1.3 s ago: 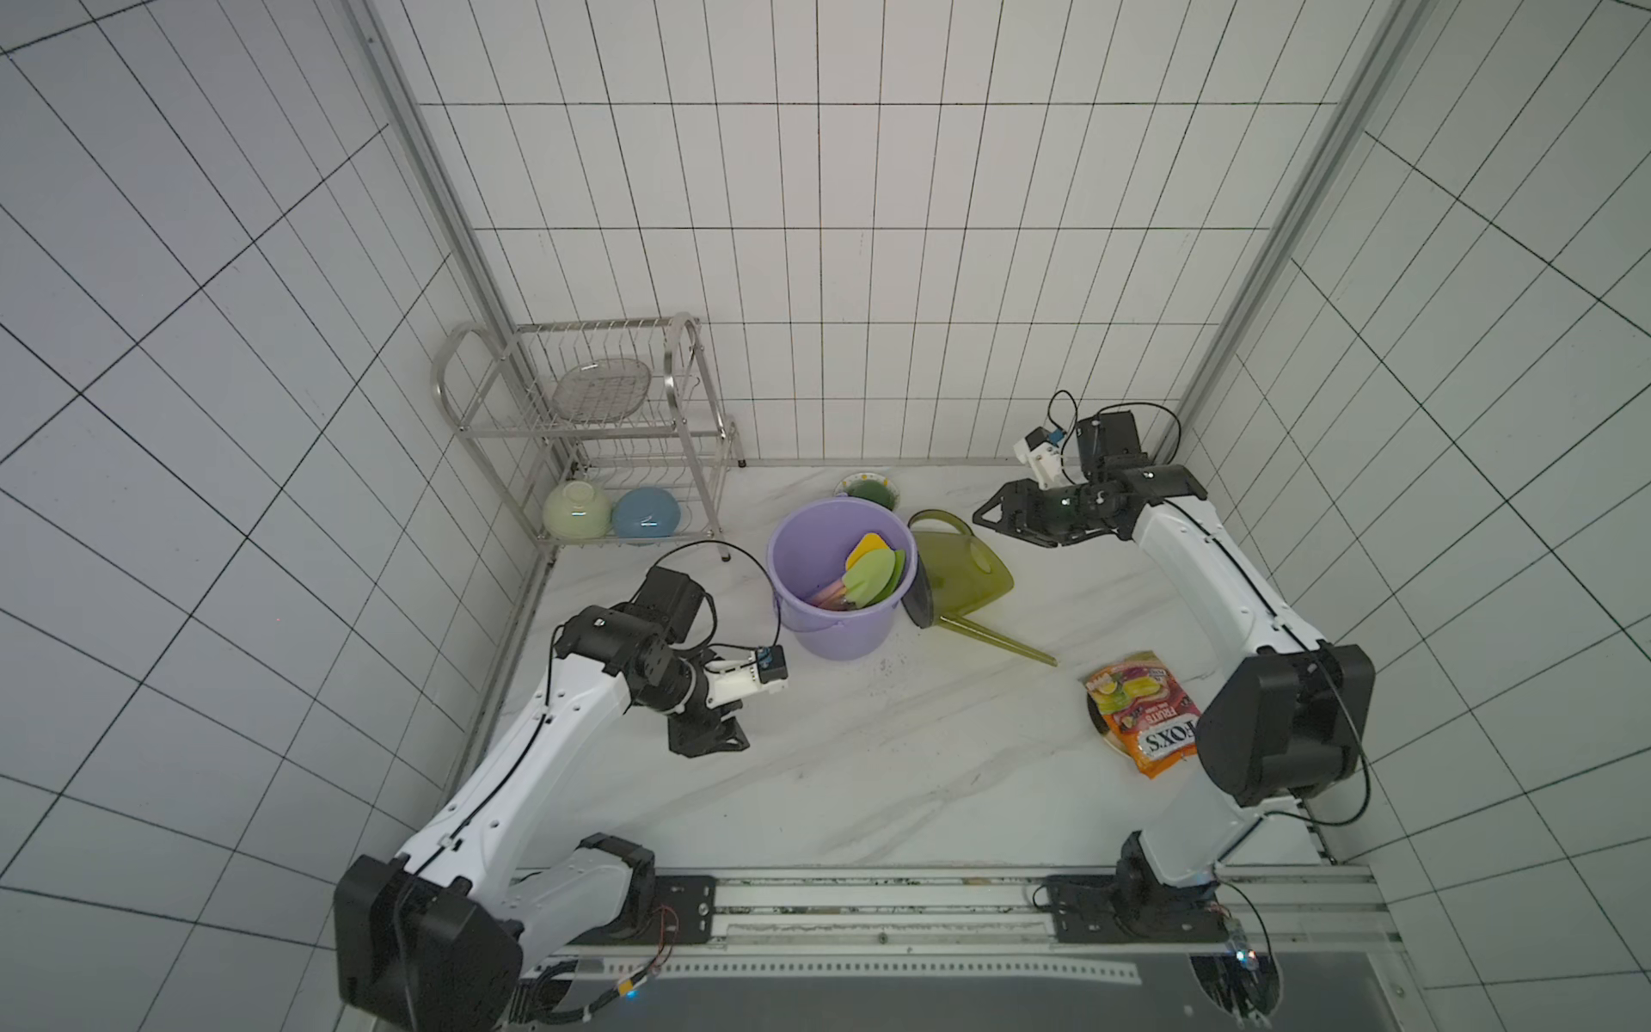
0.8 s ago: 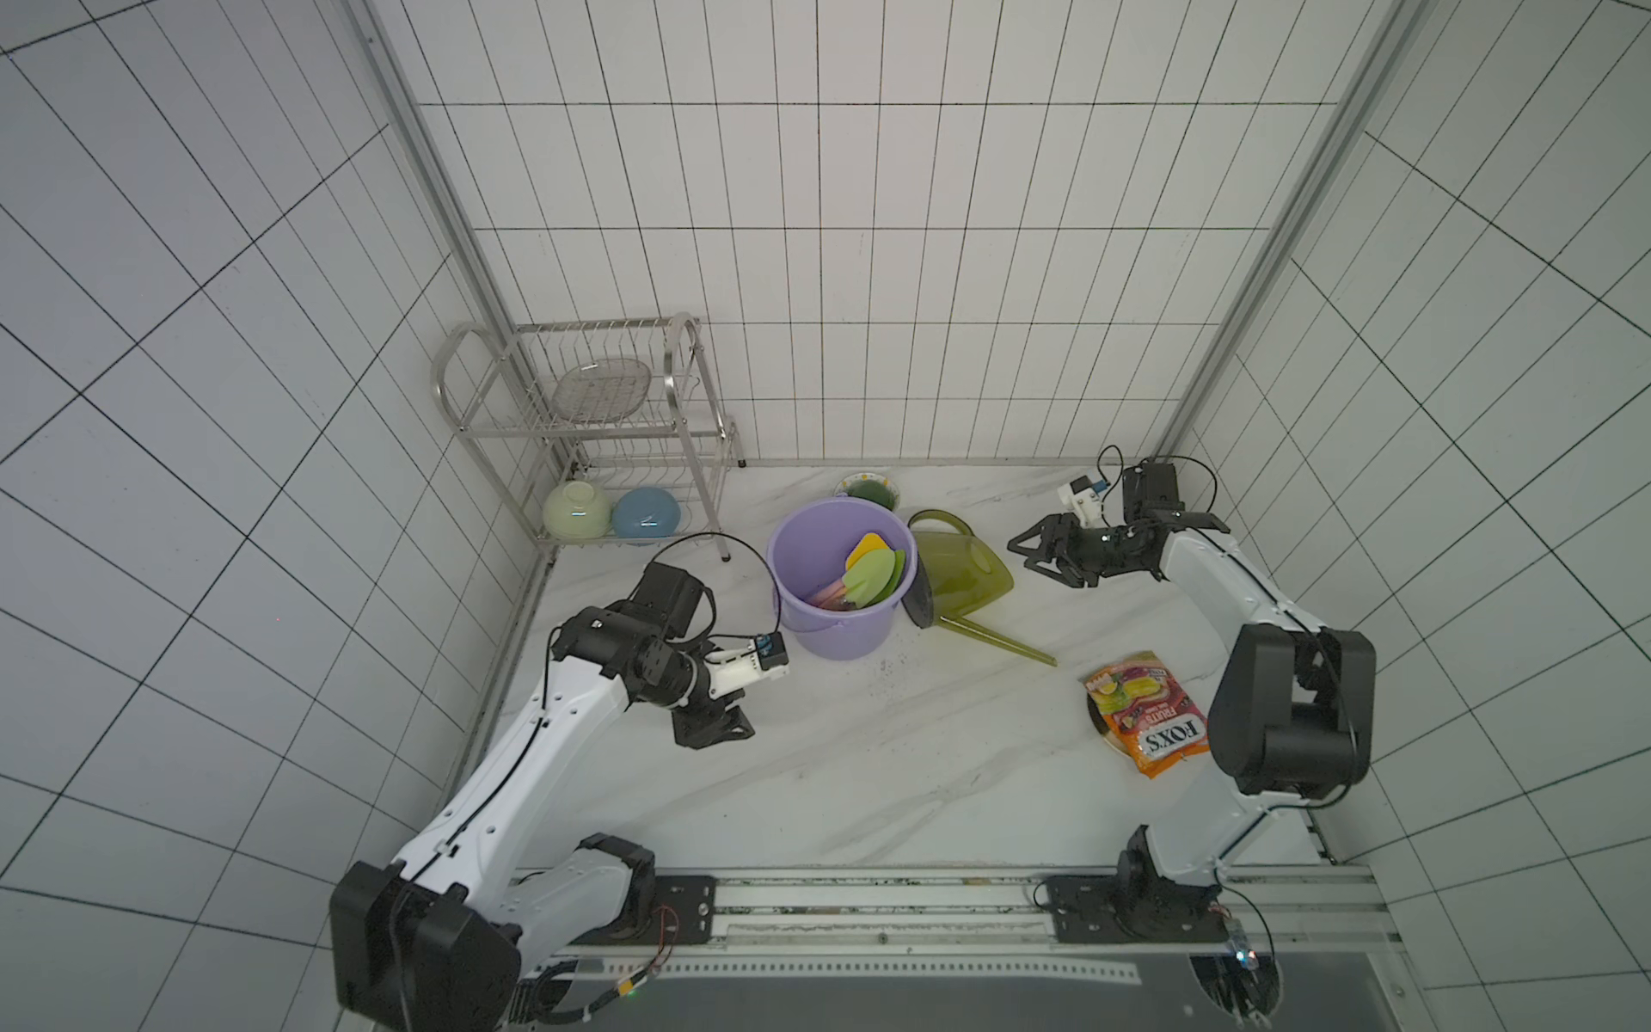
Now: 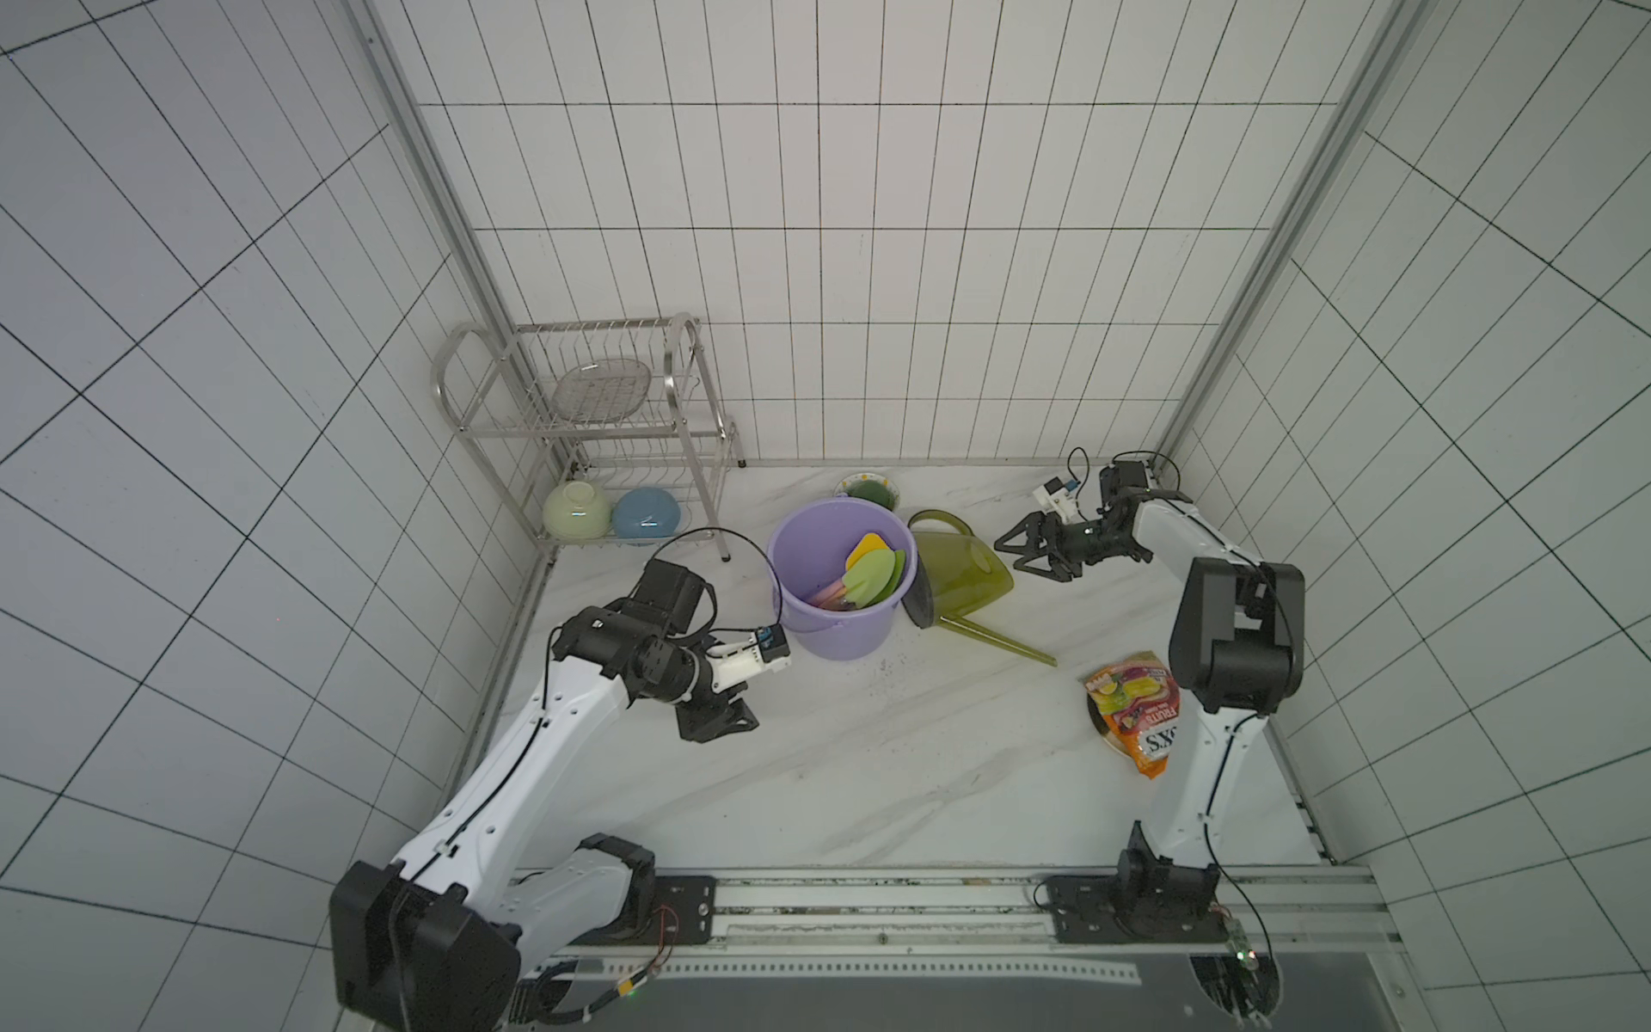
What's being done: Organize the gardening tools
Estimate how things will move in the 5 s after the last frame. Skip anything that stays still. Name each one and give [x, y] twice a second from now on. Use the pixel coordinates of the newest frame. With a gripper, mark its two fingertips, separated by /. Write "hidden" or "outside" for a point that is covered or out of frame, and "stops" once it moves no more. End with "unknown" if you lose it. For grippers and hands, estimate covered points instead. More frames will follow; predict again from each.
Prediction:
green watering can: [960, 575] [960, 575] [960, 577] [959, 577] [967, 573] [998, 563] [1034, 544] [1029, 562] [1013, 578] [997, 593] [994, 580]
robot's right gripper: [997, 545]/[1017, 564] [999, 536]/[1006, 559] [972, 540]/[977, 561] [958, 541]/[960, 558] [964, 534]/[963, 544] [997, 516]/[1002, 521] [1008, 539]/[1016, 534] [1015, 575]/[1017, 566] [992, 590]/[994, 580] [977, 593]/[980, 581] [971, 602]/[983, 560]

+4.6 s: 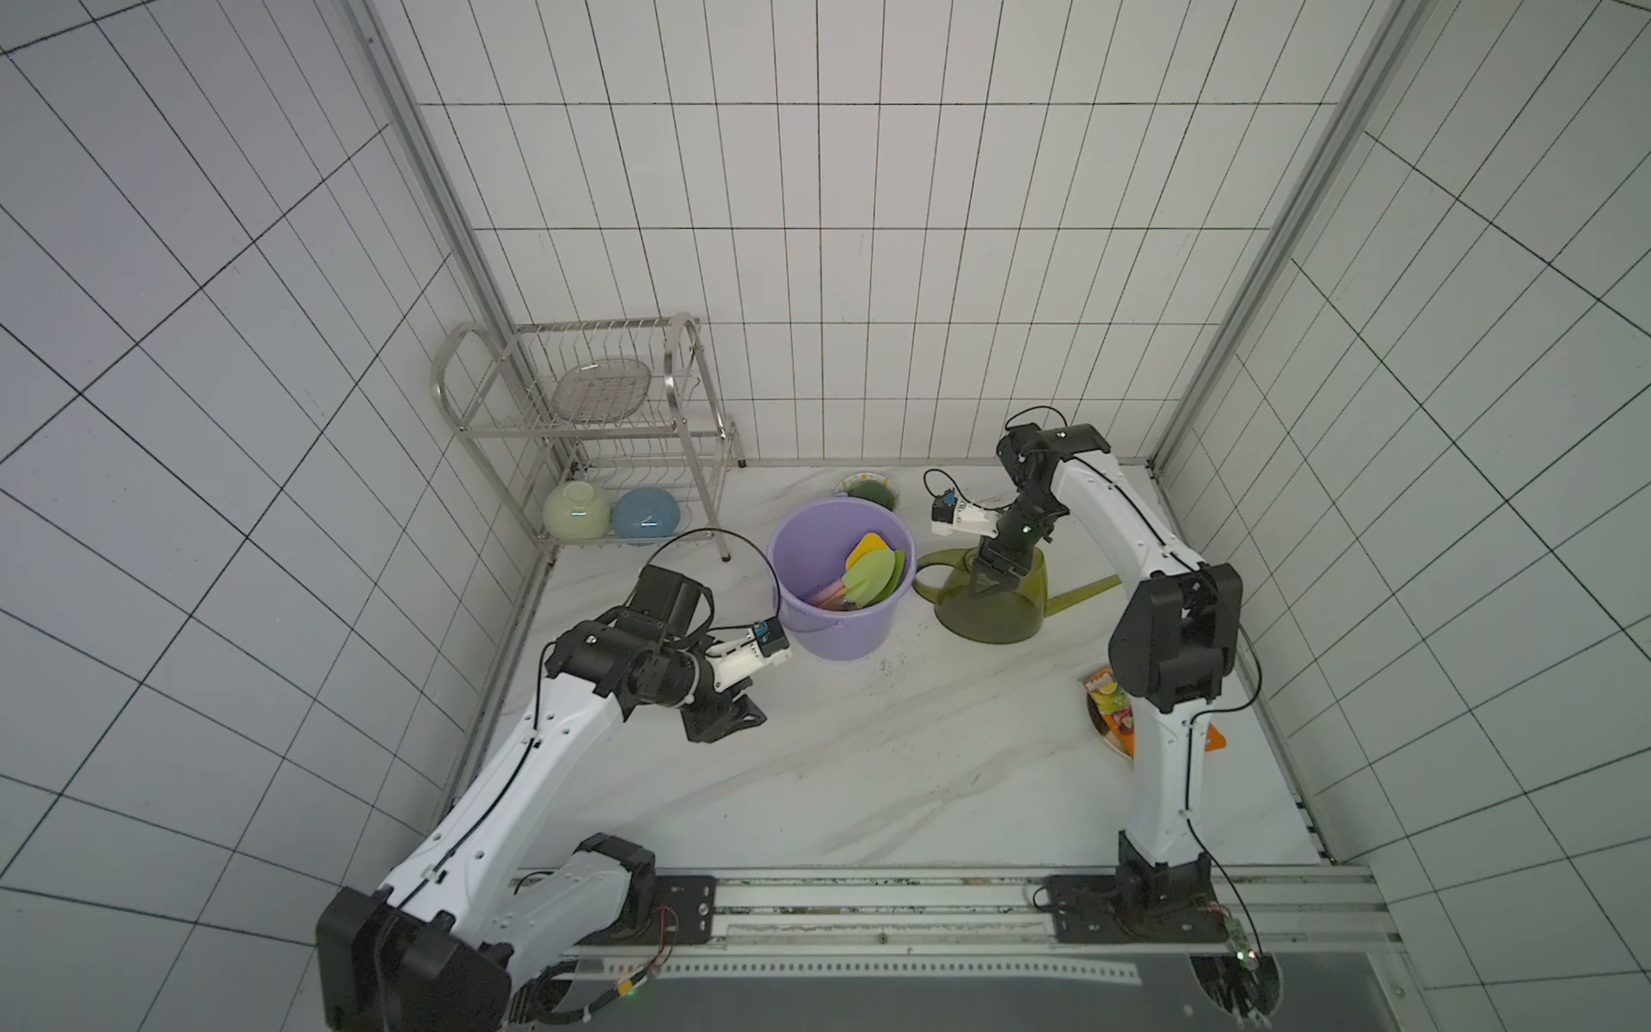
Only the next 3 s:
robot's left gripper: [748, 685]/[761, 719] [748, 682]/[761, 715] [738, 662]/[757, 699] [709, 619]/[753, 671] [665, 587]/[723, 614] [633, 594]/[693, 600] [629, 612]/[687, 609]
robot's right gripper: [973, 597]/[980, 570] [971, 599]/[983, 557] [981, 555]/[1013, 511] [1056, 553]/[1124, 549] [1099, 608]/[1164, 628] [1095, 607]/[1157, 627] [1085, 601]/[1147, 614]

